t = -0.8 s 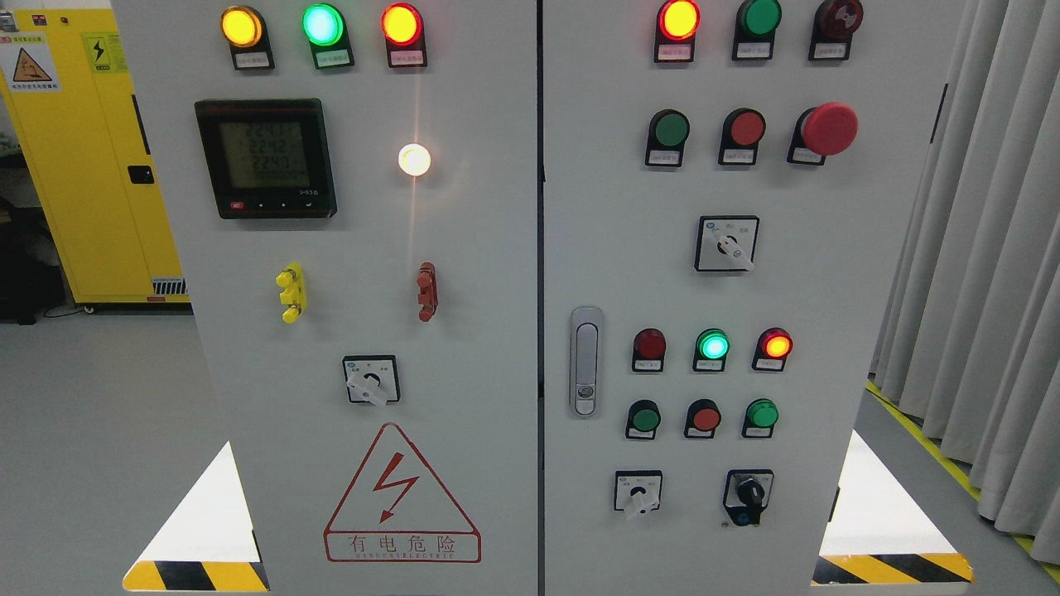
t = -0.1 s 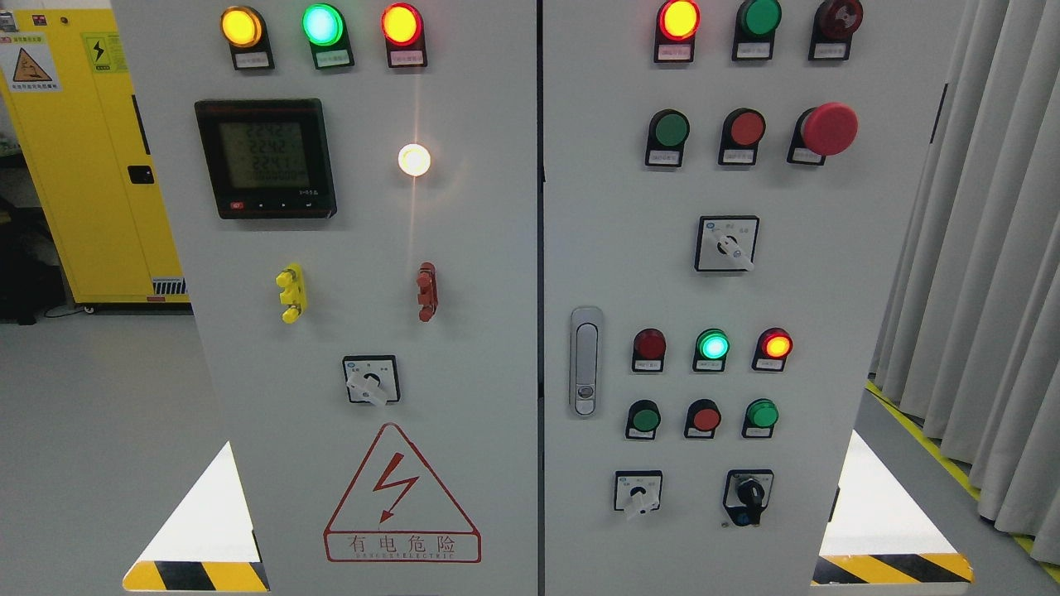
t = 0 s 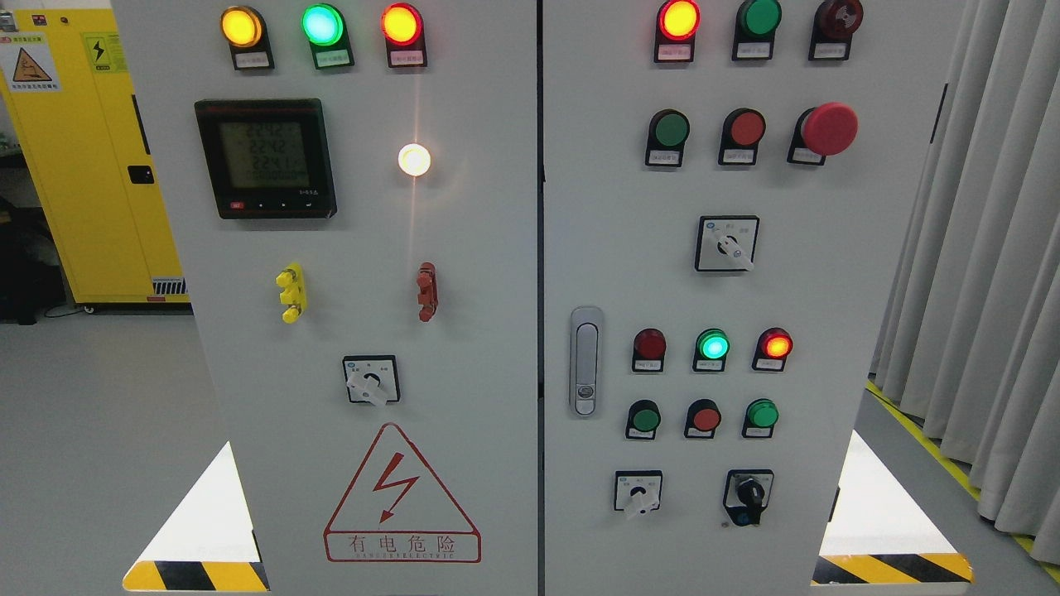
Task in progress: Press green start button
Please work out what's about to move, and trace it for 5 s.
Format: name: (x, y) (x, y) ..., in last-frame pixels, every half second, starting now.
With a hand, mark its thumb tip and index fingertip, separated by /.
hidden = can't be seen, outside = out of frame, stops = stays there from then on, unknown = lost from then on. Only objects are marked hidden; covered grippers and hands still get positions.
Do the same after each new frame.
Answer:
grey robot hand: outside outside outside outside outside outside outside (682, 594)/(685, 576) (684, 594)/(686, 548) (688, 592)/(693, 503) (684, 570)/(689, 464)

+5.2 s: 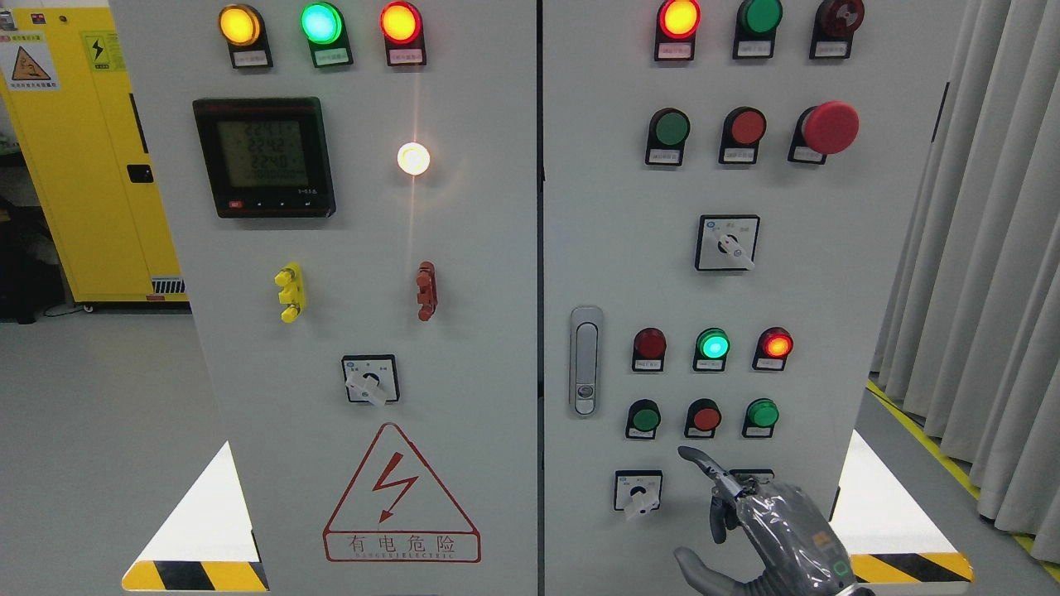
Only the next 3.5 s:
grey robot hand: (679, 553)/(682, 450) (663, 538)/(661, 437) (654, 527)/(651, 429) (650, 517)/(648, 423) (648, 512)/(649, 422) (660, 526)/(653, 437) (662, 553)/(665, 473) (646, 584)/(667, 531)

